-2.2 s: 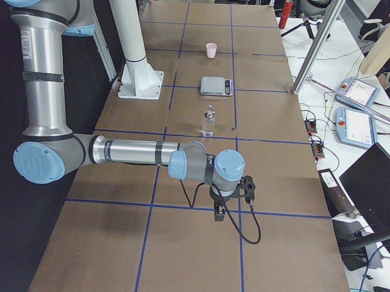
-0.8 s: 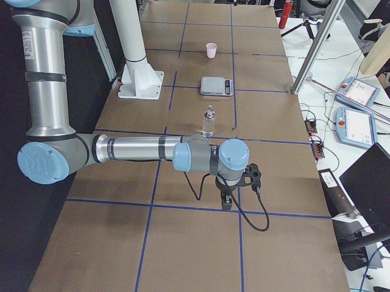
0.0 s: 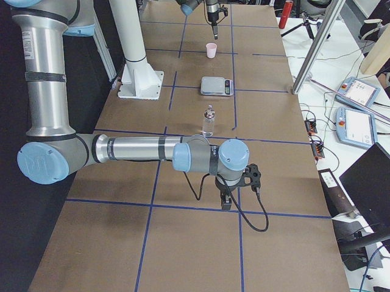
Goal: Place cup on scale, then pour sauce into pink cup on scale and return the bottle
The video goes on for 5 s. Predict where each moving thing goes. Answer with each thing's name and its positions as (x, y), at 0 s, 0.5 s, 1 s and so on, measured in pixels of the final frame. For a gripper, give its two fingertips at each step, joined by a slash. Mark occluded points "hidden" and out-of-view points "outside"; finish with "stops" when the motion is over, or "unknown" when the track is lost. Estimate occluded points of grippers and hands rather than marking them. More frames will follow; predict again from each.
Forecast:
pink cup: (211, 50) (211, 50) (211, 50) (212, 52) (215, 60) (217, 67) (216, 76) stops
robot's left gripper: (215, 35)/(216, 40) (211, 41)/(212, 47) (209, 44)/(210, 49) (211, 47)/(211, 48) (218, 45)/(218, 45) (217, 61)/(217, 61) (212, 75)/(213, 75) (211, 70)/(213, 73) (220, 48)/(224, 52) (230, 30)/(233, 34) (232, 23)/(233, 28)
robot's right gripper: (222, 182)/(224, 204) (223, 181)/(225, 203) (225, 181)/(229, 203) (226, 175)/(230, 197) (226, 170)/(229, 192) (225, 168)/(229, 190) (226, 164)/(230, 186) (230, 144)/(233, 166) (215, 108)/(213, 127) (199, 91)/(195, 107) (193, 97)/(188, 113)

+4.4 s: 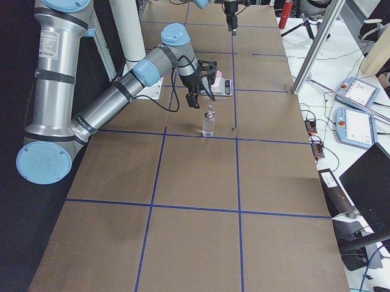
clear glass sauce bottle: (208, 122) (208, 122) (208, 122) (208, 122) (208, 122) (209, 122) (209, 123) (209, 123) (210, 121) (212, 119) (215, 111)
robot's left gripper: (229, 34)/(232, 38) (232, 24)/(233, 29) (231, 21)/(231, 27) (230, 15)/(228, 22) (232, 9)/(228, 16) (237, 10)/(232, 16) stops
robot's right gripper: (202, 92)/(198, 108) (194, 95)/(190, 110) (193, 106)/(188, 120) (195, 115)/(192, 129) (198, 118)/(196, 132) (200, 119)/(199, 132) (203, 117)/(202, 129) (208, 121)/(207, 133) (212, 120)/(211, 132) (215, 119)/(214, 130) (219, 111)/(219, 118)

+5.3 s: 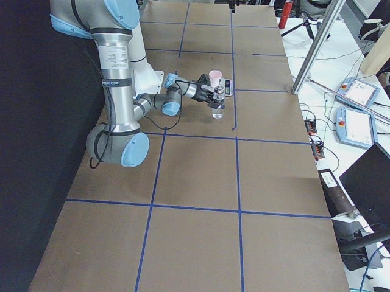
clear glass sauce bottle: (218, 102) (223, 90) (221, 86) (219, 84) (221, 83) (223, 81) (224, 81) (223, 81) (222, 84) (223, 92) (225, 100)
robot's right gripper: (222, 101)/(225, 107) (227, 93)/(230, 93) (222, 89)/(225, 85) (221, 88)/(225, 80) (224, 90)/(228, 81) (227, 87)/(230, 77) (228, 85)/(231, 75) (227, 85)/(230, 75) (225, 87)/(228, 80) (223, 85)/(227, 83) (229, 94)/(231, 97)

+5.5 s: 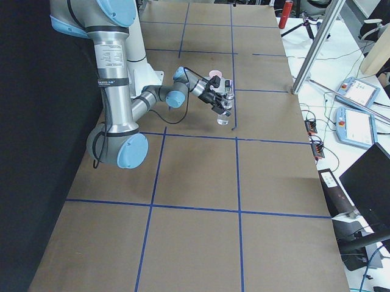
clear glass sauce bottle: (226, 108) (223, 113) (219, 118) (216, 122) (216, 123) (215, 124) stops
robot's right gripper: (230, 109)/(230, 115) (227, 116)/(224, 124) (223, 121)/(220, 129) (222, 124)/(218, 132) (221, 127)/(218, 134) (220, 122)/(215, 133) (212, 121)/(208, 133) (202, 116)/(199, 128) (194, 108)/(192, 120) (194, 105)/(194, 118) (208, 134)/(214, 152)

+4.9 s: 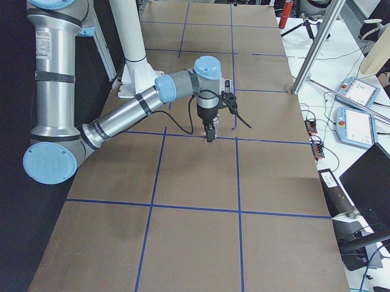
robot's left gripper: (240, 0)/(235, 7) (238, 0)/(233, 7) outside/(228, 1) outside/(219, 0) outside stops
robot's right gripper: (205, 126)/(210, 142) (214, 163)/(221, 183) (218, 181)/(225, 201) (220, 183)/(224, 204) (218, 186)/(221, 207) stops

